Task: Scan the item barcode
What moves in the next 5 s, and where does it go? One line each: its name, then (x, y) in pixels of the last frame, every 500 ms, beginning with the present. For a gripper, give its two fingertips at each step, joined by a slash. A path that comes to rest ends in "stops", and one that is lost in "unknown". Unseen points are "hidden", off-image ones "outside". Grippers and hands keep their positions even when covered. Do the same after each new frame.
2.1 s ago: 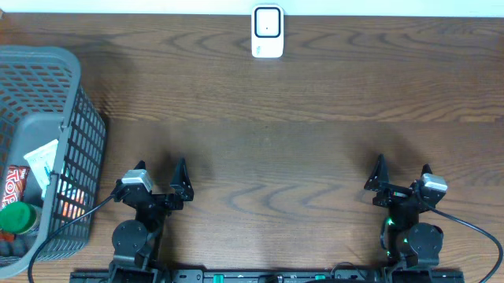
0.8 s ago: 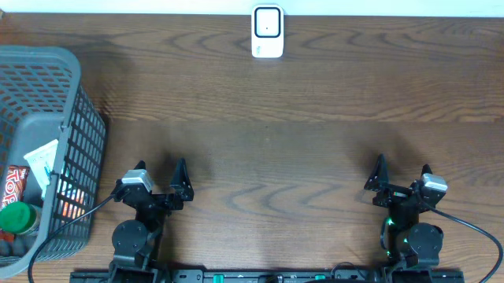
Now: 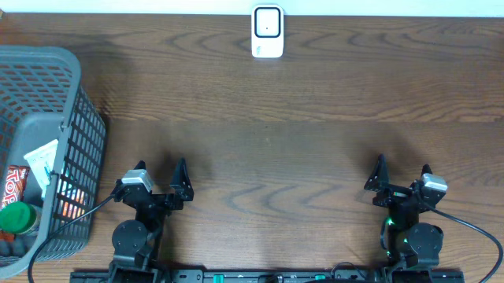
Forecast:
robot's left gripper: (143, 163)/(181, 160) (146, 165)/(183, 161) (149, 163)/(187, 160) (147, 139)/(189, 139) (145, 101)/(190, 99) (146, 105)/(191, 103) (85, 79)/(136, 66) outside/(31, 32) outside outside (6, 233)/(18, 191)

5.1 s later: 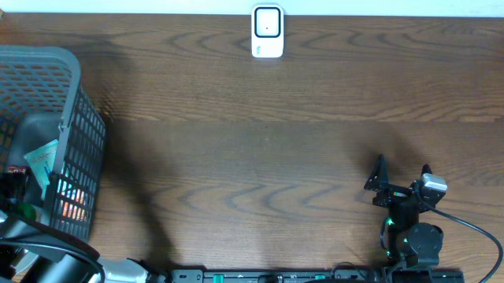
green-lidded jar: (20, 219) (21, 218) (22, 218) (14, 200) (16, 160) (85, 76) (196, 108) (196, 119) (196, 130) stops
robot's left gripper: (8, 238)/(19, 196) (8, 238)/(18, 197) (20, 240)/(28, 200) (24, 232)/(30, 204) outside (83, 85)/(107, 68) (183, 114)/(211, 109) (191, 123)/(216, 119) (166, 117)/(202, 109) (146, 100)/(185, 90) (120, 82)/(165, 69)

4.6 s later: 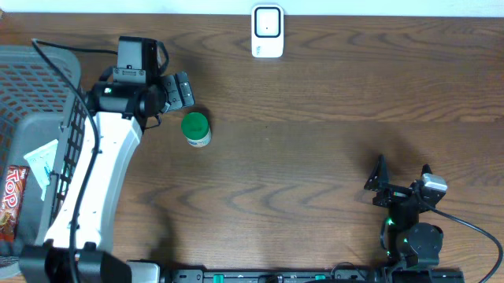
mint wipes packet: (47, 166) hidden hidden hidden hidden (47, 166) (47, 166) (47, 166) (47, 166) (47, 167) (28, 149)
robot's left gripper: (145, 99)/(185, 89) (99, 84)/(148, 69) (81, 96)/(128, 76) (61, 104)/(105, 79) (20, 128)/(66, 93) (5, 147)/(40, 104) outside/(17, 113) outside/(16, 116) (1, 183)/(25, 146) (33, 184)/(63, 157) (51, 170)/(56, 166)

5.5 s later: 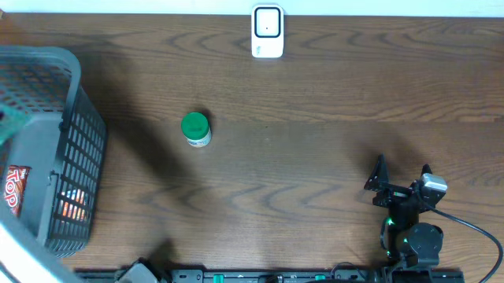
mint wipes packet: (5, 125) (189, 118) (247, 142) (251, 148) stops
robot's left gripper: outside (200, 103)/(207, 103) (253, 142)/(259, 143) (241, 95)/(277, 103) outside/(61, 64) outside (24, 212)/(29, 173) (58, 229)/(59, 192) (68, 227)/(69, 190) (66, 214)/(70, 189) outside

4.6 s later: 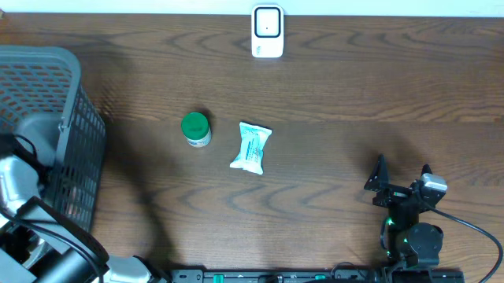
small orange packet: hidden hidden (198, 82) (231, 107) (264, 132) (290, 152) stops
grey plastic basket: (41, 154) (41, 154) (41, 154) (41, 154) (41, 154) (41, 154) (41, 154) (41, 154) (40, 153) (39, 153) (30, 153)
robot's left gripper: (58, 208)/(63, 184) outside (212, 90)/(238, 80) (274, 127)/(299, 125) (272, 130)/(307, 132) outside/(26, 49) outside outside (9, 197)/(20, 163) (9, 199)/(22, 166) (10, 205)/(11, 203)

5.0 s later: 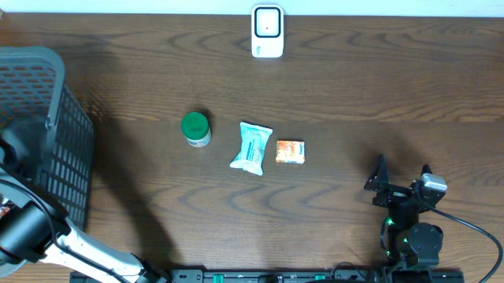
red candy bar: (4, 203) hidden hidden (186, 72) (336, 94) (347, 117) (352, 136) stops
robot's left gripper: (10, 205)/(11, 203) outside outside (206, 87)/(208, 87) (343, 95)/(344, 96) (345, 119)/(346, 119) (340, 136)/(341, 136) (301, 122)/(319, 115) (235, 30)/(276, 37) (137, 22)/(195, 31) (128, 32)/(186, 41)
robot's right gripper: (382, 155)/(423, 164) (382, 155)/(423, 164) (382, 155)/(423, 164) (382, 155)/(423, 164) (382, 155)/(422, 164) (382, 155)/(422, 164) (382, 155)/(422, 164) (382, 155)/(422, 164) (389, 152)/(430, 163) (361, 156)/(391, 158) (338, 112)/(371, 118)

